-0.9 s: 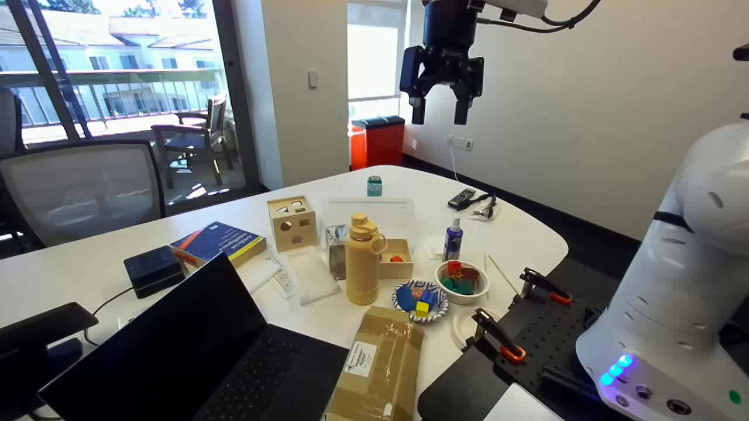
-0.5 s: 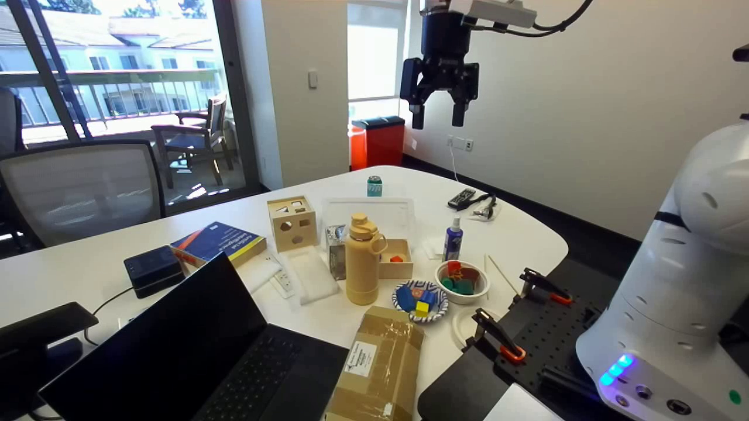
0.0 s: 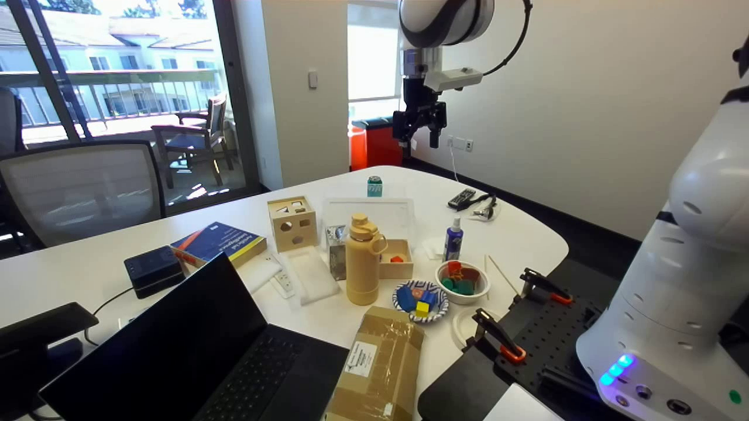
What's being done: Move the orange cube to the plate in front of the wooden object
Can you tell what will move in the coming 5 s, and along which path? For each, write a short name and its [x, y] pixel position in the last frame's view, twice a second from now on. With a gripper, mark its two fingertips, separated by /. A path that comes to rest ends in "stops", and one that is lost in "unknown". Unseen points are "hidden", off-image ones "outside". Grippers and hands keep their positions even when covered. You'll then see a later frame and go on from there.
gripper: [431, 148]/[407, 156] [408, 188]/[390, 195] [407, 222]/[387, 229] [408, 241]/[386, 248] [408, 245]/[387, 251] [400, 243]/[378, 248] [401, 250]/[380, 255] [401, 253]/[379, 259] [402, 257]/[381, 263] [400, 261]/[385, 265] [397, 264]/[389, 267]

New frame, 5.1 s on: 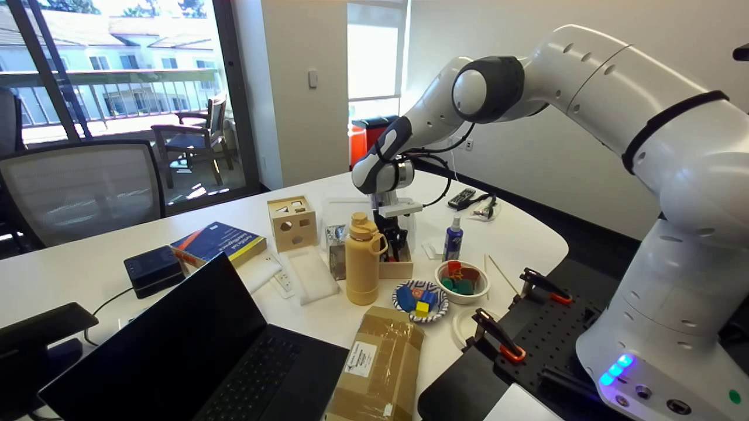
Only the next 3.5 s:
orange cube: [394, 261] [388, 241] [393, 248] [409, 265] [424, 278] [428, 282] [425, 284] [421, 287]
gripper: [396, 263]/[388, 265] [392, 240]/[384, 242] [397, 248]/[387, 249] [416, 266]/[405, 266] [433, 280]/[421, 281] [435, 284]/[423, 284] [430, 282]/[419, 282] [438, 280]/[409, 278]

